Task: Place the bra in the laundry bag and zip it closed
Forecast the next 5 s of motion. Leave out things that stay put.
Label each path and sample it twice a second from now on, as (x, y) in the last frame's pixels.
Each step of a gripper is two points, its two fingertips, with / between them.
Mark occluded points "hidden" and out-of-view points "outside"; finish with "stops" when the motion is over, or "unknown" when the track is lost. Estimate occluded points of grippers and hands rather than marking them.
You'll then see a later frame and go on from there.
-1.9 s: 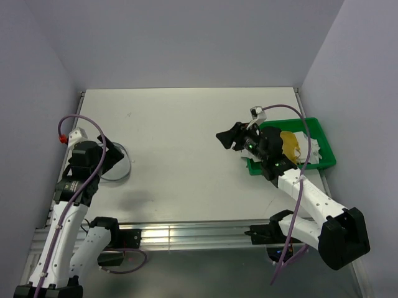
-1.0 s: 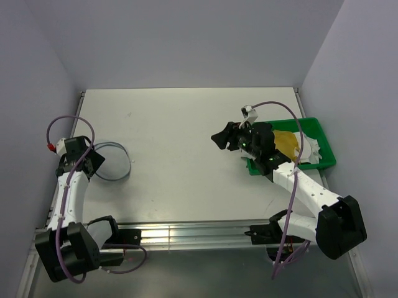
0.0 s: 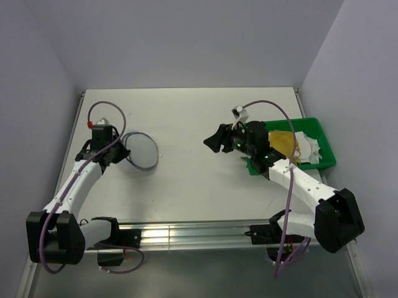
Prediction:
yellow bra: (282, 148) (282, 148) (282, 148) (282, 148) (282, 148) (282, 148) (280, 149) (268, 146) (244, 131) (219, 119) (195, 123)
white mesh laundry bag: (139, 152) (162, 150) (176, 149) (183, 151) (175, 153) (150, 159) (145, 160) stops
robot's left gripper: (128, 153)/(128, 153) (167, 144)/(172, 143) (176, 141)/(190, 141) (145, 143)/(159, 138) (150, 146)/(150, 146) (119, 160)/(135, 147) (141, 139)/(159, 134) (153, 147)/(169, 147) (156, 148)/(171, 147) (157, 149)/(173, 147) (163, 139)/(179, 134)
robot's right gripper: (204, 141)/(214, 139) (198, 145)/(205, 144) (208, 140)/(219, 141) (210, 147)/(222, 149) (217, 156)/(219, 156) (178, 150)/(192, 150) (252, 134)/(265, 140) (274, 152)/(285, 158) (279, 134)/(279, 134) (218, 106)/(234, 108) (227, 134)/(232, 135)

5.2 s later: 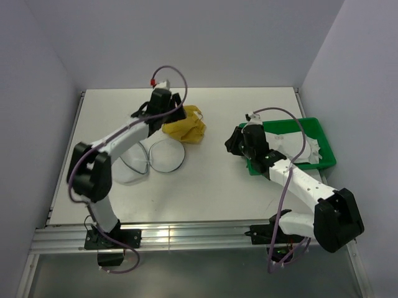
yellow bra: (185, 125) (185, 125) (184, 122) (189, 104) (198, 124) (203, 142) (198, 151) (200, 156) (202, 152) (210, 145) (218, 138)
robot's left gripper: (171, 117)/(185, 114) (172, 115)/(186, 117) (177, 119)/(177, 119) (193, 77)/(193, 77) (201, 97)/(201, 97) (213, 116)/(213, 116) (208, 125)/(208, 125) (211, 132)/(211, 132) (214, 132)/(204, 134) (186, 101)/(194, 116) (198, 125)/(217, 133)
robot's right gripper: (226, 143)/(230, 143) (223, 145)/(227, 145) (218, 146)/(223, 146) (234, 111)/(247, 112) (228, 125)/(234, 107) (214, 133)/(219, 112) (222, 144)/(223, 118) (220, 144)/(218, 132) (218, 137)/(218, 137) (214, 117)/(214, 117) (217, 117)/(217, 117)

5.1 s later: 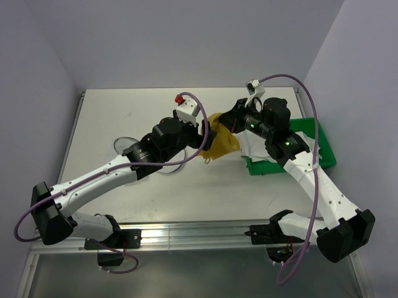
yellow bra: (219, 137) (213, 144) (214, 151) (213, 152) (209, 144) (206, 137) (205, 136) (208, 136) (205, 136) (190, 131) (188, 135)
robot's left gripper: (197, 125)/(215, 132) (202, 123)/(202, 123) (203, 124)/(203, 124) (207, 127)/(207, 127) (201, 126)/(208, 133) (178, 138)/(192, 152) (182, 134)/(196, 145) (193, 138)/(193, 138) (192, 123)/(192, 123) (183, 116)/(183, 116) (185, 115)/(185, 115)
robot's right gripper: (217, 117)/(217, 117) (215, 122)/(226, 118) (217, 138)/(226, 120) (207, 143)/(216, 128) (211, 130)/(211, 130) (209, 112)/(209, 112) (208, 114)/(208, 114) (210, 111)/(210, 111) (223, 121)/(224, 119) (211, 146)/(222, 129) (208, 131)/(221, 114)

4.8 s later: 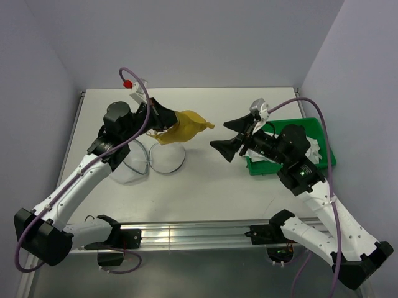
yellow bra: (182, 127) (195, 143) (194, 147) (192, 146) (191, 150) (190, 153) (191, 151) (195, 153) (197, 145) (202, 137) (206, 137)
robot's left gripper: (183, 114)/(183, 114) (187, 118)/(187, 118) (188, 122)/(188, 122) (171, 124)/(182, 124) (161, 124)/(176, 130) (178, 133)/(183, 140) (182, 135)/(182, 135) (186, 134)/(186, 134) (180, 125)/(187, 130) (121, 128)/(137, 124) (112, 149)/(123, 147)
robot's right gripper: (210, 141)/(223, 123) (203, 137)/(212, 117) (204, 134)/(206, 127) (204, 129)/(205, 129) (201, 132)/(201, 132) (201, 133)/(201, 133) (202, 140)/(205, 129) (204, 156)/(203, 140) (195, 145)/(195, 145) (200, 137)/(200, 137) (205, 136)/(205, 136)

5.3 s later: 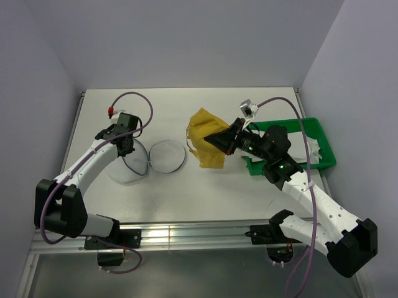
yellow bra: (208, 137) (208, 138) (208, 138) (212, 135) (196, 132) (181, 130) (172, 142) (172, 152) (172, 159) (173, 154) (175, 149)
white mesh laundry bag: (145, 160) (145, 160) (145, 160) (165, 157) (180, 162) (185, 163) (184, 162) (184, 161) (183, 160) (184, 151) (186, 145)
robot's left gripper: (118, 151)/(122, 150) (116, 152)/(123, 151) (117, 155)/(124, 154) (146, 149)/(146, 149) (161, 151)/(161, 151) (158, 151)/(158, 151) (158, 150)/(158, 150) (157, 150)/(157, 150) (161, 148)/(161, 148) (165, 154)/(165, 154) (168, 158)/(168, 158)
robot's right gripper: (205, 136)/(205, 136) (205, 137)/(206, 137) (205, 137)/(205, 137) (207, 135)/(207, 135) (203, 121)/(203, 121) (178, 131)/(178, 131) (165, 138)/(165, 138) (165, 156)/(165, 156) (162, 164)/(162, 164) (164, 149)/(164, 149) (167, 139)/(175, 142)

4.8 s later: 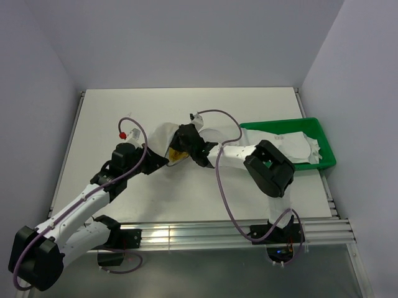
yellow bra: (173, 148) (176, 150) (170, 149) (166, 152) (168, 148) (170, 136) (164, 141) (134, 145) (123, 152) (123, 156) (123, 156)
white mesh laundry bag: (185, 143) (187, 148) (181, 151) (177, 154) (176, 146) (173, 132) (166, 137) (136, 140) (130, 149) (136, 157) (137, 158)
robot's left gripper: (167, 160)/(167, 160) (161, 152)/(161, 152) (152, 150)/(152, 150) (151, 157)/(151, 157) (151, 153)/(151, 153) (150, 139)/(150, 139) (145, 140)/(145, 140) (109, 139)/(109, 139) (101, 147)/(113, 134) (124, 131)/(137, 128) (152, 146)/(163, 150)
robot's right gripper: (169, 139)/(170, 140) (168, 143)/(187, 144) (210, 149)/(214, 149) (213, 157)/(222, 158) (215, 144)/(215, 144) (200, 101)/(200, 101) (181, 116)/(181, 116) (152, 121)/(152, 121) (159, 140)/(159, 140) (193, 126)/(208, 127) (260, 138)/(277, 148)

